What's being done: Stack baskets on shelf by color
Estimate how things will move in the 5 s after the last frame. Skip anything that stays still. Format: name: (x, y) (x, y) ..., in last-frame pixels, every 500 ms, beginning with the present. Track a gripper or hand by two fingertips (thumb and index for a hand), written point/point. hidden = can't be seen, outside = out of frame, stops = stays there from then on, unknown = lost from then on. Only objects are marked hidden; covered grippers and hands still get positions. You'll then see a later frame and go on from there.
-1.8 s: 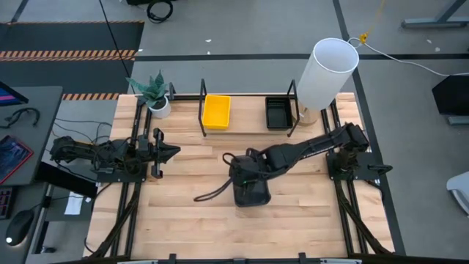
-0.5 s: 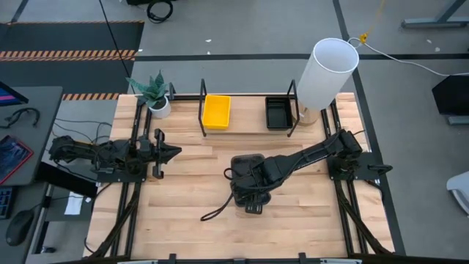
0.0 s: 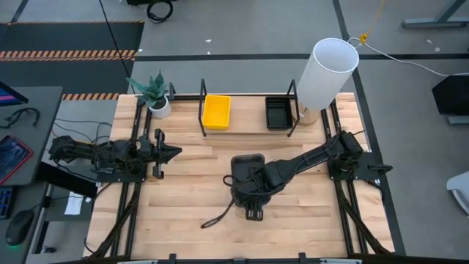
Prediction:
stack of gray baskets: (250, 180) (250, 180) (249, 180) (246, 179) (242, 174) (238, 150) (244, 119) (246, 105) (247, 103) (249, 106) (250, 108)
robot's right gripper: (249, 207)/(250, 195) (257, 208)/(257, 196) (253, 205)/(254, 197) (255, 204)/(255, 203) (247, 205)/(247, 204) (243, 182)/(243, 182) (250, 145)/(250, 144) (251, 128)/(251, 127) (248, 124)/(248, 123) (249, 130)/(249, 129) (250, 132)/(250, 128)

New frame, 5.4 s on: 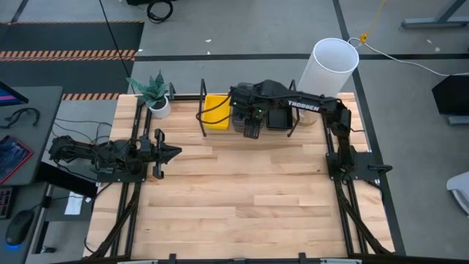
robot's right gripper: (250, 126)/(251, 121) (259, 126)/(261, 121) (266, 130)/(268, 124) (271, 137)/(271, 136) (282, 139)/(282, 139) (294, 139)/(294, 139) (294, 142)/(294, 142) stops

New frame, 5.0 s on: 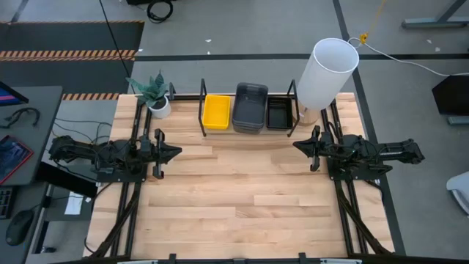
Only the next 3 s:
human hand: outside outside outside outside (8, 258)/(17, 253) (13, 231)/(25, 228) (15, 216)/(29, 213)

